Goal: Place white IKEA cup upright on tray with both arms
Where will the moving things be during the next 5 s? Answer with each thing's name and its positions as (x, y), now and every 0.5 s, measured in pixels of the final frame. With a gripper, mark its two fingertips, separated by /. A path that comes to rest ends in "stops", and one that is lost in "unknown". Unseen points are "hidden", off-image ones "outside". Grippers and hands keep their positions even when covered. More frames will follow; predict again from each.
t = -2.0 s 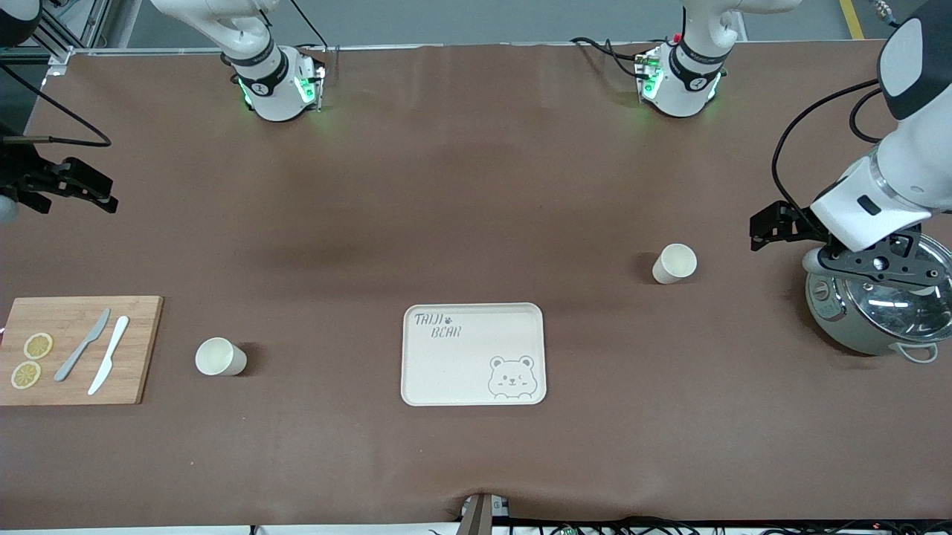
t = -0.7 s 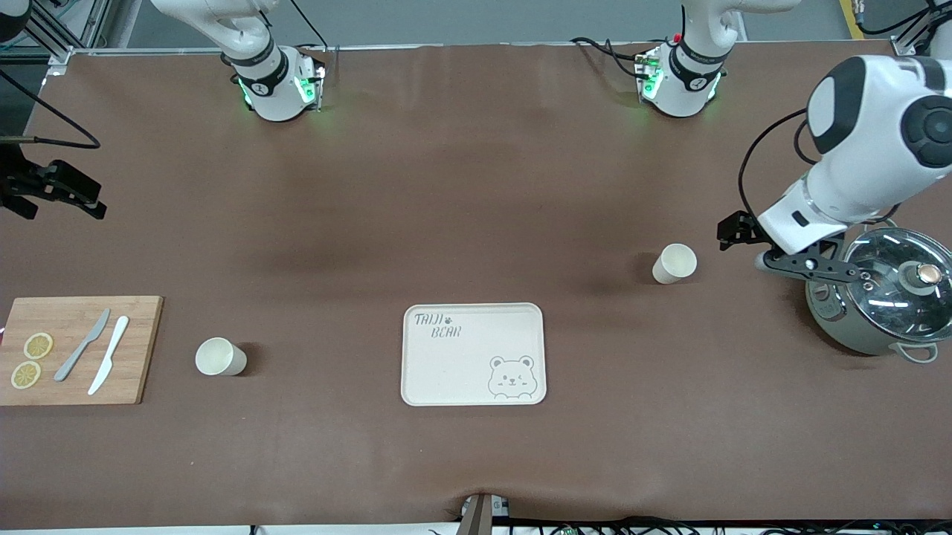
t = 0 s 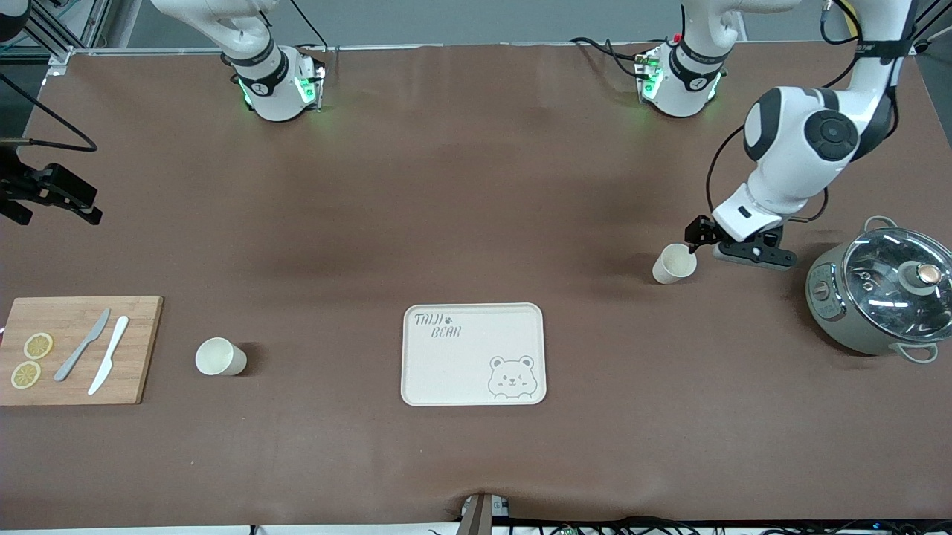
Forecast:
white cup: (674, 263) (674, 263) (674, 263) (674, 263) (677, 267) (676, 278) (631, 291) (567, 316) (545, 323) (523, 330) (507, 334)
robot's left gripper: (692, 250)/(735, 259) (680, 254)/(721, 261) (680, 262)/(719, 271) (679, 265)/(717, 273) (690, 272)/(700, 274) (690, 286)/(692, 286) (646, 291)/(648, 291) (576, 320)/(578, 320) (528, 330)/(530, 330) (520, 335)/(522, 334) (519, 335)/(521, 334)
robot's right gripper: (33, 220)/(97, 219) (39, 227)/(102, 227) (58, 242)/(116, 241) (100, 295)/(154, 293) (127, 329)/(178, 328) (138, 350)/(185, 348) (146, 356)/(190, 354) (160, 361)/(202, 359) (170, 359)/(211, 356) stops

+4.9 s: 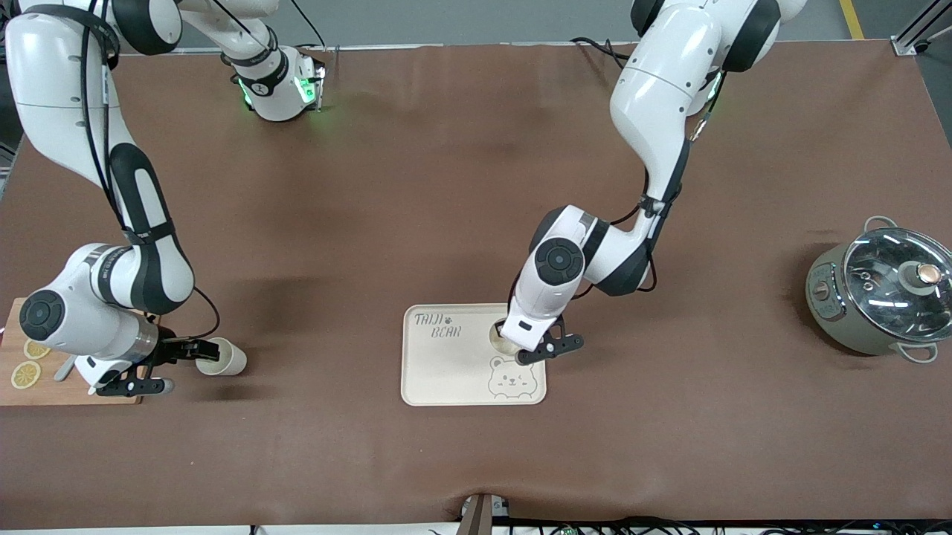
white cup: (220, 357) (220, 357) (227, 355) (233, 353) (240, 351) (329, 333) (400, 333) (431, 336) (437, 337) stops
robot's left gripper: (519, 334)/(521, 334) (515, 337)/(526, 334) (503, 339)/(540, 328) (525, 336)/(568, 324) (619, 337)/(668, 331) (733, 341)/(788, 346) (748, 306)/(803, 314) (819, 255)/(877, 266) (778, 256)/(834, 264) (793, 235)/(854, 246) (795, 239)/(855, 249)
robot's right gripper: (176, 359)/(215, 357) (187, 360)/(211, 358) (198, 359)/(204, 359) (202, 359)/(204, 359) (222, 353)/(224, 353) (317, 327)/(319, 327) (390, 328)/(392, 329) (418, 334)/(419, 335) (427, 337)/(429, 337) stops

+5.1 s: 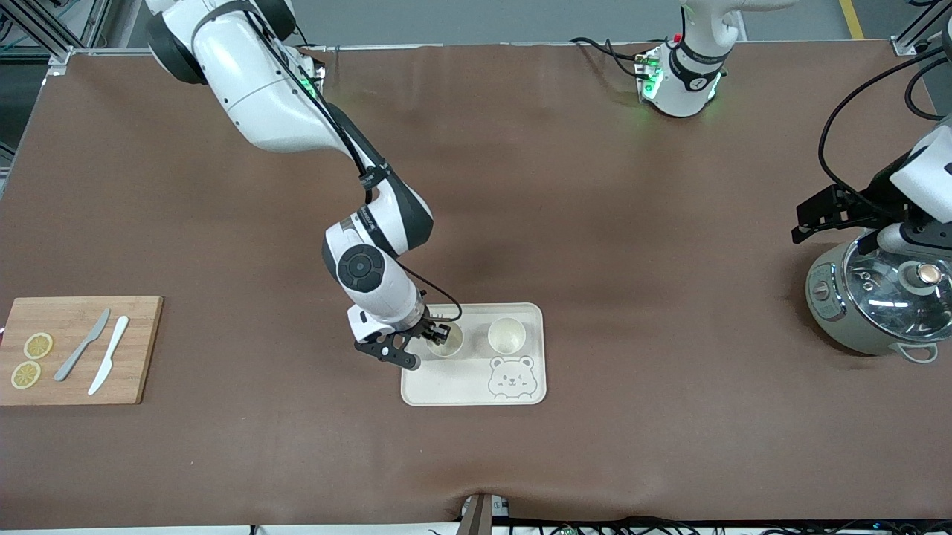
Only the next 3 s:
robot's left gripper: (796, 239)/(856, 249) (799, 238)/(859, 248) (789, 236)/(851, 251) (775, 243)/(836, 256) stops
robot's right gripper: (422, 335)/(438, 340) (396, 319)/(436, 331) (338, 205)/(392, 216) (187, 95)/(252, 97) (45, 157)/(108, 156) (43, 218)/(102, 218) (19, 218)/(80, 216)

